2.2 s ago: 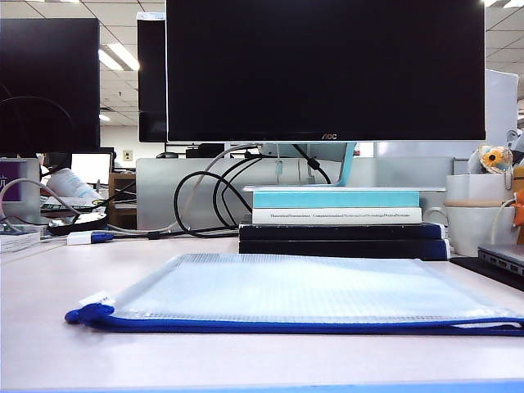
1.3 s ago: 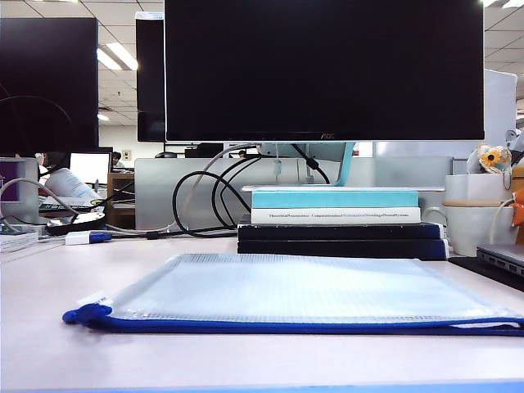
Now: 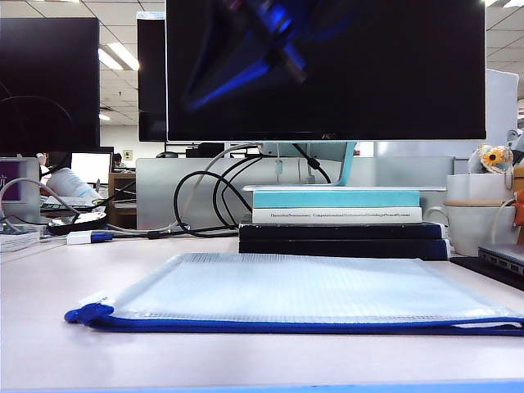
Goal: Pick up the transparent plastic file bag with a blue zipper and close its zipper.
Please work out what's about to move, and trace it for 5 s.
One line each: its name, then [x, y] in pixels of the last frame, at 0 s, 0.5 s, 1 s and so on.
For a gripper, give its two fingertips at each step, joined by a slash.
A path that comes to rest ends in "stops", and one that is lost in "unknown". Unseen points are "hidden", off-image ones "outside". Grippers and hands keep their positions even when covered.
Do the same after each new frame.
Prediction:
transparent mesh file bag with blue zipper: [301, 293] [301, 293] [301, 293] [303, 292] [307, 284] [308, 259] [307, 155] [312, 130] [311, 131] [309, 129] [306, 128]
robot's left gripper: [5, 86]/[8, 85] [10, 116]/[35, 118] [14, 112]/[40, 114] [14, 112]/[40, 114] [14, 112]/[40, 114] [32, 115]/[55, 118] [109, 93]/[120, 88] [188, 2]/outside [228, 28]/[225, 9] outside outside
robot's right gripper: [198, 96]/[199, 98] [108, 227]/[134, 234] [70, 318]/[102, 315] [42, 339]/[76, 333] [70, 315]/[74, 315] [124, 172]/[127, 173] outside outside outside outside outside

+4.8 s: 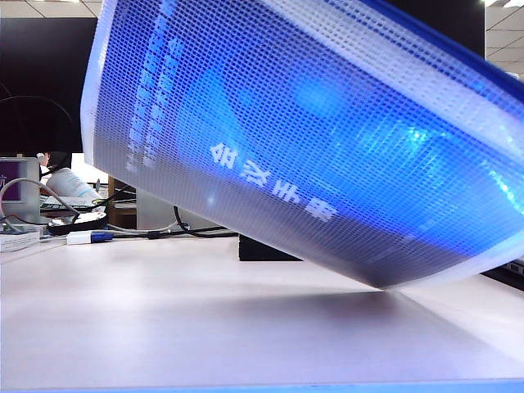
transparent mesh file bag with blue zipper: [308, 126] [304, 131] [299, 137] [290, 142] [260, 146] [206, 162] [180, 170] [155, 182] [179, 216] [157, 304] [157, 305]
robot's left gripper: outside outside outside [223, 21]/[224, 20] [190, 60]/[191, 60] [132, 85]/[134, 85] [115, 111]/[116, 111] [74, 142]/[77, 143] [168, 99]/[169, 99] [159, 111]/[186, 94] [47, 5]/[79, 1]
robot's right gripper: outside outside outside outside [421, 0]/[422, 0] [481, 13]/[482, 13] outside outside outside outside outside

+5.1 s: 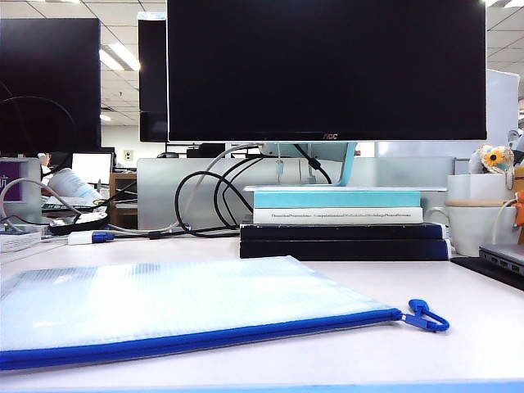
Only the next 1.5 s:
robot's left gripper: outside outside/[24, 25] outside outside

